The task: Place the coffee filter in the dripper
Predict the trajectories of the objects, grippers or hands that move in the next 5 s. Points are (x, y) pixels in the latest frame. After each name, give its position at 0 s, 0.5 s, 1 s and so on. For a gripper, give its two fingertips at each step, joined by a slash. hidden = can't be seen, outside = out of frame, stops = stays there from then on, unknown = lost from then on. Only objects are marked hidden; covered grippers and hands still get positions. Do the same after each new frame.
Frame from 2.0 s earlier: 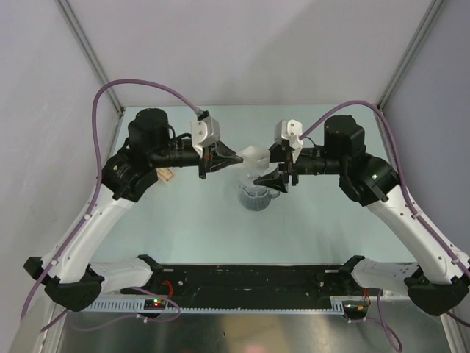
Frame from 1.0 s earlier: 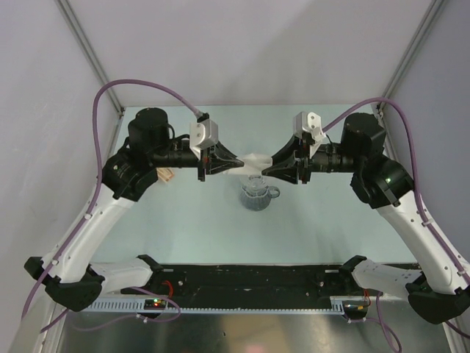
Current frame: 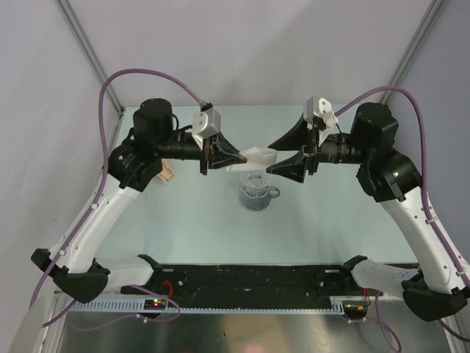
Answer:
white paper coffee filter: (253, 160) (257, 159) (257, 146) (258, 136) (259, 135) (257, 133) (258, 131) (260, 130) (259, 148) (253, 162) (249, 161)
robot's left gripper: (247, 159)/(247, 159) (250, 161)/(250, 161) (246, 141)/(249, 166) (253, 143)/(254, 151) (253, 143)/(253, 143) (252, 142)/(252, 142) (252, 140)/(252, 149) (249, 145)/(248, 149) (226, 124)/(229, 139) (238, 142)/(240, 155) (246, 160)/(247, 168)
robot's right gripper: (266, 168)/(268, 148) (264, 167)/(264, 167) (264, 156)/(264, 156) (261, 148)/(261, 148) (262, 146)/(262, 146) (259, 152)/(260, 148) (259, 147)/(259, 147) (261, 147)/(261, 147) (266, 165)/(266, 165) (262, 177)/(262, 177) (258, 176)/(258, 176)

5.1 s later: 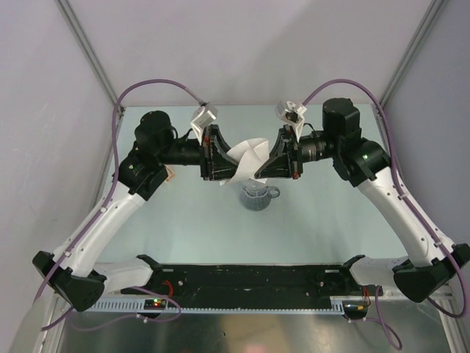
white paper coffee filter: (248, 161) (243, 143) (239, 127) (239, 128) (238, 130) (244, 132) (247, 140) (248, 151) (248, 155) (248, 154) (255, 156)
robot's left gripper: (249, 166)/(249, 172) (247, 153)/(247, 153) (244, 137)/(244, 137) (246, 139)/(246, 139) (245, 138)/(245, 138) (229, 131)/(242, 137) (214, 127)/(226, 155) (235, 142)/(242, 164) (242, 159)/(242, 159) (236, 144)/(242, 171) (229, 146)/(232, 159)
robot's right gripper: (255, 174)/(255, 174) (262, 166)/(264, 148) (255, 152)/(266, 123) (244, 145)/(253, 116) (245, 142)/(250, 124) (252, 138)/(254, 128) (253, 146)/(254, 141) (250, 156)/(250, 155) (253, 162)/(253, 155) (256, 160)/(256, 160) (260, 163)/(260, 163)

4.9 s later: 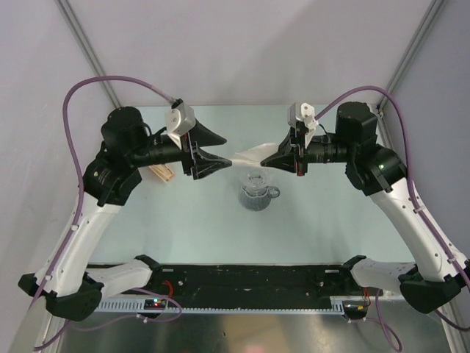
white paper coffee filter: (255, 156) (255, 158) (254, 159) (256, 168) (257, 177) (253, 186) (252, 187) (252, 188) (252, 186) (251, 179) (258, 160)
robot's left gripper: (227, 142)/(232, 161) (235, 157)/(236, 162) (238, 155)/(240, 165) (240, 167)/(240, 170) (218, 148)/(224, 170) (226, 162)/(229, 185) (231, 167)/(233, 191) (232, 161)/(235, 189) (238, 165)/(240, 186) (247, 172)/(247, 172) (250, 150)/(250, 150)
robot's right gripper: (261, 162)/(261, 162) (259, 164)/(259, 164) (260, 165)/(260, 165) (259, 167)/(259, 167) (266, 181)/(266, 181) (263, 185)/(263, 185) (261, 186)/(261, 186) (261, 187)/(261, 184) (260, 186)/(260, 182) (265, 190)/(265, 169) (281, 182)/(292, 153)

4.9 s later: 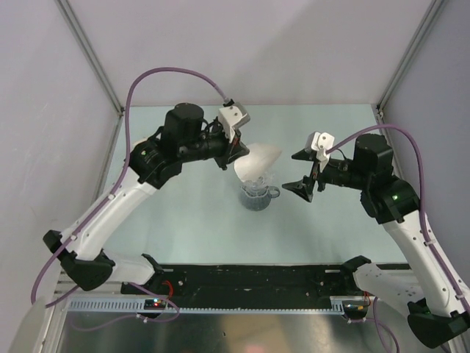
white paper coffee filter: (256, 162) (262, 155) (259, 155) (259, 146) (260, 140) (258, 142) (256, 145) (254, 152) (255, 165) (253, 172) (253, 173)
robot's left gripper: (249, 151)/(249, 151) (257, 152)/(257, 152) (256, 146)/(256, 146) (251, 142)/(251, 142) (250, 139)/(250, 139) (250, 136)/(250, 136) (248, 137)/(248, 137) (239, 150)/(239, 150) (241, 164)/(241, 164) (233, 169)/(251, 166) (227, 157)/(237, 156)
robot's right gripper: (282, 184)/(291, 157) (277, 176)/(287, 145) (271, 162)/(277, 143) (268, 168)/(276, 140) (261, 159)/(272, 128) (260, 147)/(267, 132) (262, 161)/(274, 131) (285, 177)/(302, 151) (282, 178)/(296, 159) (278, 176)/(288, 163) (272, 175)/(279, 165)

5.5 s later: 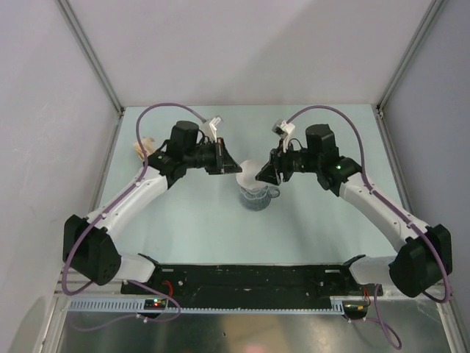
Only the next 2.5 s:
robot's left gripper: (241, 170)/(241, 170) (245, 174)/(245, 174) (249, 177)/(249, 177) (247, 174)/(249, 174) (223, 147)/(241, 158) (168, 142)/(192, 146)
robot's right gripper: (256, 177)/(262, 170) (258, 182)/(262, 176) (261, 184)/(266, 178) (257, 182)/(263, 173) (263, 164)/(276, 144) (318, 143)/(342, 133)

